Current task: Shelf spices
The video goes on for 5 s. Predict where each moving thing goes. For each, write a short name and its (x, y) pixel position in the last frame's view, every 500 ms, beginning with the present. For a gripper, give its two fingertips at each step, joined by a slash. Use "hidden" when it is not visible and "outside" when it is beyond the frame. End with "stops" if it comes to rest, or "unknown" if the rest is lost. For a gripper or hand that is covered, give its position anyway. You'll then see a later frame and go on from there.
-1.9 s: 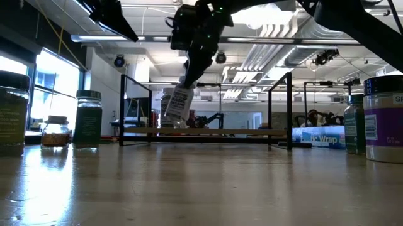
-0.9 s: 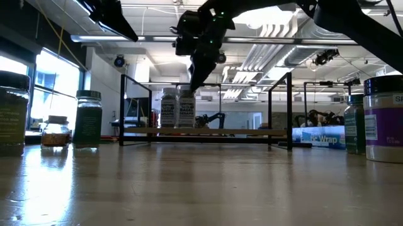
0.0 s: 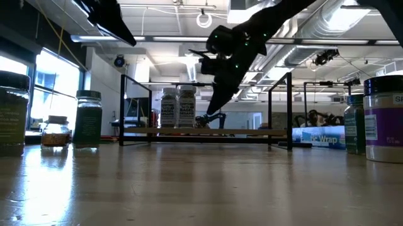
white-label bagel seasoning jar: (186, 107) (186, 107) (186, 107) (186, 107) (182, 107) (176, 107) (174, 107) (169, 107) (169, 107) (171, 107) (179, 107)
white-label bagel seasoning jar: (169, 108) (169, 108) (169, 108) (170, 108) (169, 109) (166, 109) (164, 109) (161, 109) (161, 109) (162, 109) (169, 109)
black-framed wooden spice rack: (206, 119) (206, 119) (206, 119) (206, 119) (202, 119) (196, 119) (195, 119) (191, 119) (191, 119) (192, 119) (199, 119)
robot's left gripper: (139, 46)/(139, 46) (163, 87)/(163, 87) (170, 104)/(170, 104) (175, 108)/(175, 108) (167, 108)/(167, 108) (160, 109)/(160, 109) (155, 104)/(155, 104) (153, 58)/(153, 58) (117, 63)/(117, 63) stops
robot's right gripper: (208, 114)/(209, 115) (198, 115)/(201, 117) (198, 116)/(201, 116) (198, 116)/(201, 116) (197, 115)/(201, 116) (195, 114)/(199, 114) (194, 118)/(197, 118) (190, 119)/(193, 119) (206, 83)/(205, 88) (257, 105)/(250, 109) (274, 112)/(267, 114)

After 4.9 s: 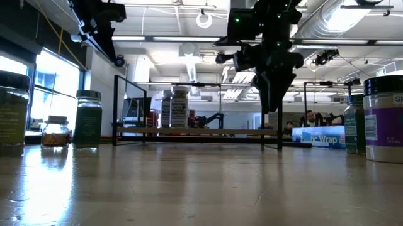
white-label bagel seasoning jar: (179, 107) (181, 107) (183, 107) (183, 107) (178, 107) (174, 107) (170, 107) (166, 107) stops
robot's left gripper: (117, 62)/(117, 62) (117, 61)/(117, 61) (117, 61)/(117, 61) (117, 61)/(117, 61) (119, 60)/(119, 60) (120, 59)/(120, 59) (120, 59)/(120, 59) (120, 59)/(120, 59) (121, 56)/(121, 56) stops
robot's right gripper: (272, 111)/(266, 114) (273, 115)/(266, 114) (261, 113)/(255, 107) (208, 100)/(207, 97) (185, 107)/(188, 105) (176, 104)/(181, 102) (173, 99)/(178, 98) (170, 101)/(174, 99) (185, 105)/(189, 104) (176, 113)/(179, 112) (173, 109)/(176, 107)

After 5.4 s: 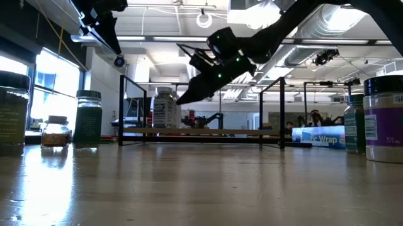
robot's left gripper: (121, 54)/(121, 54) (122, 54)/(122, 54) (122, 54)/(122, 54) (122, 54)/(122, 54) (122, 54)/(122, 54) (122, 54)/(122, 54) (122, 54)/(122, 54) (122, 53)/(122, 53) (123, 52)/(123, 52) (123, 52)/(123, 52) (147, 52)/(147, 52)
robot's right gripper: (176, 102)/(181, 101) (174, 95)/(178, 94) (174, 88)/(177, 89) (155, 100)/(160, 102) (159, 102)/(165, 104) (161, 102)/(167, 103) (176, 95)/(181, 95) (173, 105)/(178, 105) (173, 104)/(177, 104) (195, 84)/(199, 82) (310, 33)/(310, 44)

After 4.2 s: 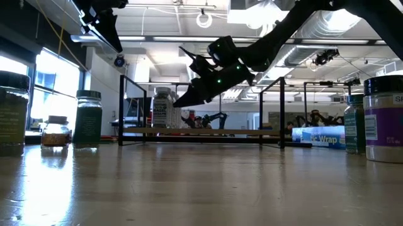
green-label spice jar: (358, 124) (358, 124) (358, 124) (358, 124) (358, 124) (310, 102) (230, 65) (216, 98) (210, 111) stops
robot's left gripper: (123, 52)/(123, 52) (130, 51)/(130, 51) (148, 52)/(148, 52) (148, 57)/(148, 57) (148, 57)/(148, 57) (149, 56)/(149, 56) (149, 55)/(149, 55) (150, 55)/(150, 55) (150, 55)/(150, 55) (150, 55)/(150, 55) (147, 59)/(147, 59)
robot's right gripper: (174, 104)/(178, 105) (231, 52)/(230, 52) (341, 44)/(353, 51) (357, 80)/(379, 84) (349, 104)/(373, 104) (352, 103)/(365, 103) (236, 51)/(236, 57) (218, 100)/(216, 101) (210, 99)/(208, 99) (212, 75)/(214, 77) (224, 91)/(230, 92)

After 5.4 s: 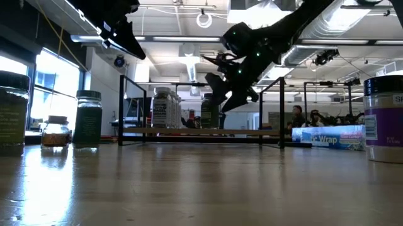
green-label spice jar: (210, 111) (209, 111) (207, 112) (205, 112) (201, 112) stops
robot's right gripper: (209, 109)/(220, 111) (208, 112)/(218, 113) (210, 111)/(215, 113) (206, 111)/(211, 113) (202, 113)/(207, 115) (199, 113)/(203, 115) (190, 108)/(195, 109) (187, 110)/(191, 111) (185, 102)/(189, 104) (210, 110)/(214, 110) (209, 116)/(215, 117)

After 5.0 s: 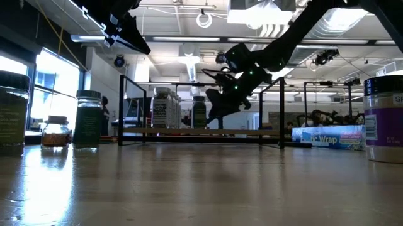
robot's right gripper: (209, 116)/(215, 117) (205, 114)/(211, 115) (211, 117)/(216, 117) (208, 113)/(209, 114) (205, 111)/(205, 111) (203, 109)/(203, 109) (204, 108)/(204, 108) (201, 107)/(201, 108) (201, 96)/(201, 96) (197, 104)/(197, 104) (197, 113)/(197, 113)

